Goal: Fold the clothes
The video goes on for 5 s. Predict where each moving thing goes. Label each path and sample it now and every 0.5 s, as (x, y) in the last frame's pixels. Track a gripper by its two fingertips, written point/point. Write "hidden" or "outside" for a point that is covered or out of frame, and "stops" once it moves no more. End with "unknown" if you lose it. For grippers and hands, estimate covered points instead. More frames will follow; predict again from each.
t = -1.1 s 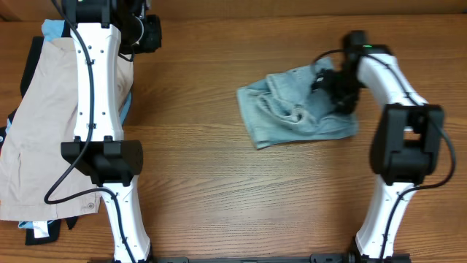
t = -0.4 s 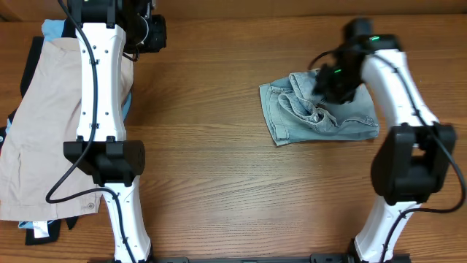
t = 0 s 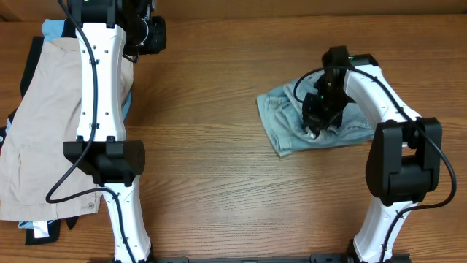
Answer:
folded light-blue denim shorts: (316, 118) (313, 122) (317, 117) (335, 94) (353, 70) (371, 47) (372, 53) stops
robot's left gripper: (161, 47)/(162, 47) (161, 49)/(162, 49) (162, 48)/(162, 48) (159, 42)/(159, 42) (165, 41)/(165, 41) (166, 43)/(167, 42) (149, 44)/(184, 41) stops
robot's right gripper: (303, 129)/(306, 131) (282, 146)/(304, 149) (296, 126)/(313, 137) (330, 74)/(345, 82) (338, 48)/(354, 54) (332, 49)/(360, 59) outside/(416, 11) (412, 27)/(464, 42) (420, 20)/outside (373, 91)/(419, 94) (344, 138)/(381, 140)

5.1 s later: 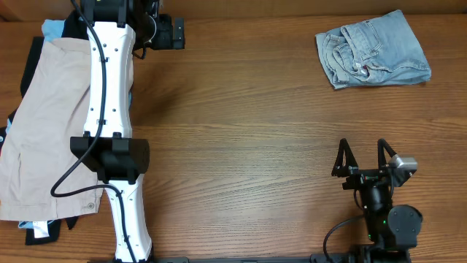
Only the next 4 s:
robot's left gripper: (149, 44)/(184, 41) (149, 44)/(184, 41) (149, 44)/(184, 41) (167, 45)/(208, 49) (122, 112)/(162, 112) (122, 148)/(159, 147) (123, 157)/(159, 154) stops
robot's right gripper: (343, 140)/(379, 140) (337, 147)/(370, 148) stops

